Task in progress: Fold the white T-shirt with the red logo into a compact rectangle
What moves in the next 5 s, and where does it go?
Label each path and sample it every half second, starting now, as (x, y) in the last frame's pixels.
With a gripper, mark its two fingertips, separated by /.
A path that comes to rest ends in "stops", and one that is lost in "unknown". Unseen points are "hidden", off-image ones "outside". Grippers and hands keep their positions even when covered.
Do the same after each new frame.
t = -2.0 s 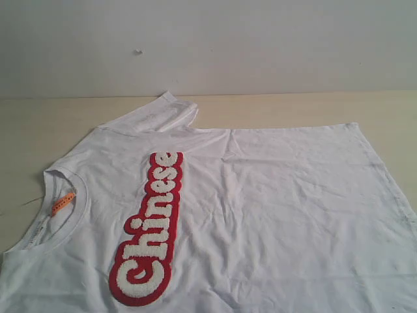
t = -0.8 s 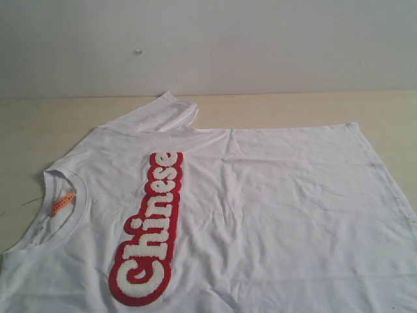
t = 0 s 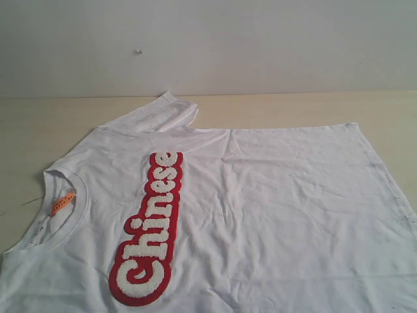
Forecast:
robot's left gripper: outside outside outside outside outside outside outside outside outside outside (23, 69)/(23, 69)

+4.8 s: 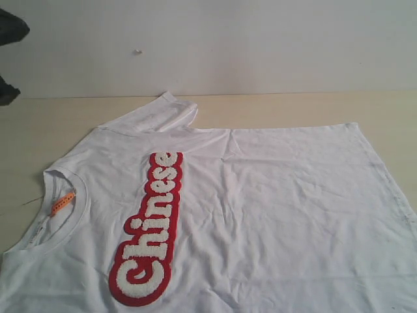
robot's left gripper: (24, 30)/(25, 30) (38, 130)/(38, 131) (43, 150)/(43, 151) (40, 189)/(40, 190) (44, 198)/(44, 199) (47, 189)/(42, 211) (53, 172)/(44, 215) (60, 182)/(49, 222) (69, 184)/(69, 185) (69, 152)/(73, 206) (62, 179)/(39, 233)
robot's right gripper: outside outside (341, 116)/(341, 115) (378, 200)/(378, 200) (377, 213)/(377, 213) (375, 219)/(371, 204) (380, 237)/(362, 182) (375, 237)/(357, 183) (376, 247)/(357, 194) (375, 247)/(358, 195) (378, 247)/(361, 194)

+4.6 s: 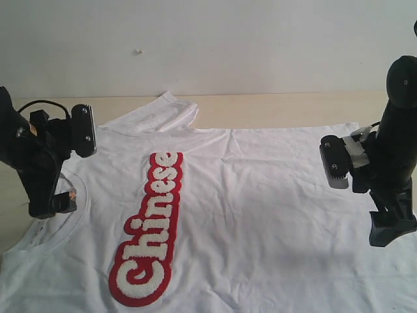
white T-shirt with red logo: (218, 220) (218, 220) (218, 220) (218, 220) (218, 220) (218, 220) (220, 220) (193, 181) (179, 141) (178, 115) (185, 120)
robot's left gripper: (67, 155)/(72, 210) (66, 183)/(42, 234) (70, 188)/(44, 237) (75, 193)/(51, 240) (75, 194)/(51, 241) (75, 195)/(51, 240) (68, 211)/(67, 213) (35, 147)/(34, 149) outside outside outside
robot's right gripper: (375, 247)/(358, 195) (381, 247)/(361, 194) (389, 244)/(365, 191) (386, 241)/(362, 188) (390, 245)/(370, 194) (389, 249)/(369, 200) (376, 222)/(376, 220) (384, 152)/(384, 150) (392, 92)/(392, 90) (412, 58)/(412, 56) outside

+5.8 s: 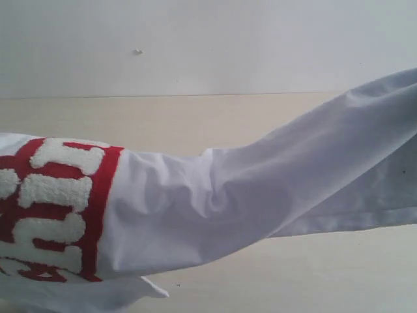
white T-shirt with red logo: (199, 202) (189, 211) (176, 219) (167, 222) (164, 217) (160, 211) stops
robot's left gripper: outside outside outside (13, 150)/(15, 151) (16, 144)/(27, 154) (0, 123)/(42, 156) outside/(7, 147) outside outside outside/(7, 255) outside/(37, 269)
robot's right gripper: outside outside (354, 176)/(354, 174) (337, 152)/(338, 151) (332, 169)/(342, 139) (329, 170)/(344, 136) (327, 167)/(346, 140) (338, 138)/(339, 137) (323, 170)/(323, 170) (319, 171)/(320, 171) (319, 171)/(319, 171)

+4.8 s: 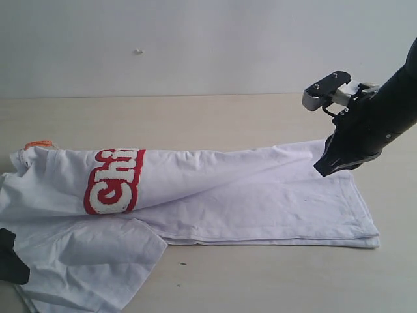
white T-shirt with red logo: (160, 211) (162, 211) (169, 213) (182, 205) (177, 205) (175, 204) (171, 209) (169, 209) (179, 201) stops
robot's left gripper: outside/(27, 277) (25, 285)/(59, 261) (56, 285)/(57, 284) (82, 216)/(82, 215) (49, 197)/(51, 176) (47, 202)/(52, 178) (36, 261)/(50, 241) (49, 266)/(51, 262) (61, 200)/(61, 199) (46, 154)/(46, 111) (93, 255)/(94, 255)

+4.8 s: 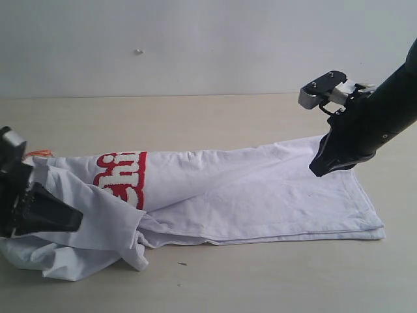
robot's left gripper: (83, 223)/(83, 222) (78, 225)/(86, 243) (79, 226)/(86, 264) (79, 235)/(78, 274) (87, 228)/(85, 268) (92, 244)/(91, 254) (91, 208)/(91, 209) (94, 155)/(95, 156) (98, 98)/(116, 139) (89, 208)/(83, 244) (58, 250)/(42, 297)
robot's right gripper: (311, 172)/(312, 172) (310, 172)/(310, 172) (308, 171)/(308, 171) (307, 170)/(307, 170) (306, 169)/(306, 169) (306, 169)/(306, 169) (306, 168)/(306, 168) (306, 169)/(306, 169) stops

